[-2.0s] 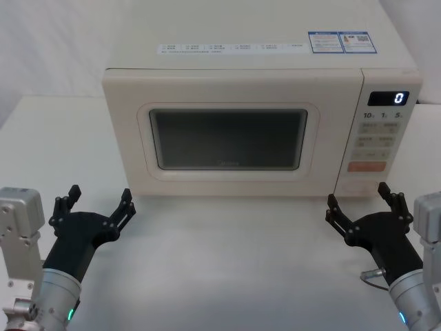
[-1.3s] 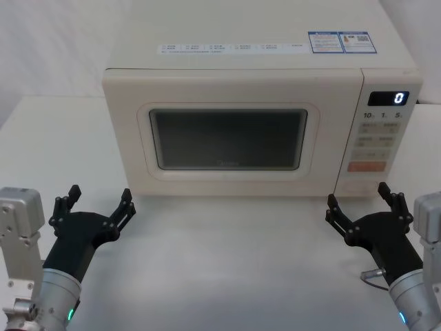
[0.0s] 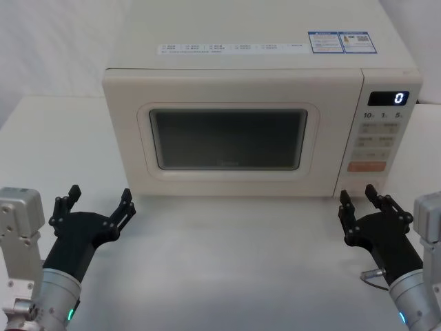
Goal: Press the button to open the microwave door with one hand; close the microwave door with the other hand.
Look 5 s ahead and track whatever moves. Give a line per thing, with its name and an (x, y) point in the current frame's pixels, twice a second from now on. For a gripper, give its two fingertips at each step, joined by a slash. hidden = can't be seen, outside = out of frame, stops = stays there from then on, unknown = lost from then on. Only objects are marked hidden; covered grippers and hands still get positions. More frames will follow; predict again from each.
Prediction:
cream microwave door with dark window: (232, 131) (232, 131) (232, 131) (232, 131) (232, 131) (232, 131) (232, 131) (232, 131) (232, 131) (230, 137) (223, 170)
right gripper: (344, 192)/(369, 186) (350, 192)/(365, 188) (356, 192)/(361, 190) (360, 190)/(365, 188) (365, 187)/(370, 187) (364, 186)/(369, 185) (357, 186)/(362, 185) (357, 185)/(362, 184) (357, 183)/(362, 182) (355, 181)/(360, 180) (353, 180)/(358, 180)

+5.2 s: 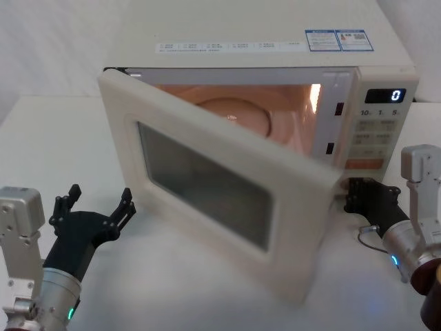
cream microwave door with dark window: (220, 183) (164, 204) (134, 201) stops
right gripper: (352, 180)/(357, 179) (355, 180)/(359, 179) (356, 181)/(360, 181) (353, 183)/(358, 183) (351, 186)/(356, 186) (361, 183)/(366, 182) (387, 173)/(392, 172) (412, 164)/(418, 162) (423, 158)/(436, 155) (410, 157)/(440, 150) (403, 157)/(440, 147)

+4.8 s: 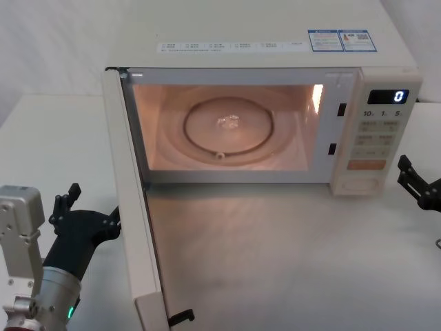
cream microwave door with dark window: (136, 202) (136, 202) (136, 202) (136, 202) (136, 202) (136, 202) (136, 202) (136, 202) (136, 202) (191, 197) (230, 168)
left gripper: (76, 185)/(127, 188) (76, 185)/(127, 188) (77, 186)/(127, 189) (83, 187)/(120, 190) (93, 188)/(110, 189) (99, 188)/(108, 189) (71, 176)/(76, 177) (57, 160)/(62, 161) (75, 146)/(81, 148) (145, 145)/(150, 148) (205, 141)/(210, 144)

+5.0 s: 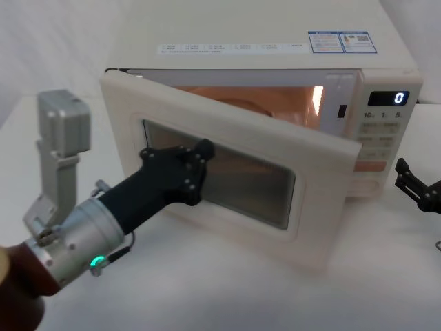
cream microwave door with dark window: (230, 168) (234, 157) (234, 157) (234, 152) (235, 146) (234, 141) (232, 135) (230, 132) stops
left gripper: (205, 141)/(210, 144) (251, 139)/(256, 141) (283, 134)/(287, 137) (294, 125)/(299, 128) (304, 117)/(309, 120) (304, 111)/(309, 114) (290, 99)/(295, 101) (278, 90)/(284, 92) (294, 101)/(299, 103) (298, 121)/(303, 123) (279, 135)/(283, 137)

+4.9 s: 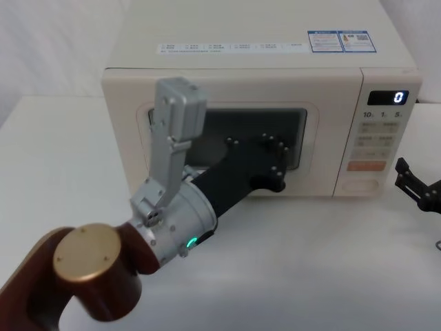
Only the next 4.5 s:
left gripper: (287, 131)/(291, 134) (246, 149)/(251, 151) (170, 163)/(176, 165) (92, 177)/(97, 177) (81, 188)/(87, 188) (88, 181)/(96, 181) (85, 177)/(107, 178) (74, 176)/(117, 178) (70, 177)/(121, 178) (70, 177)/(121, 178)

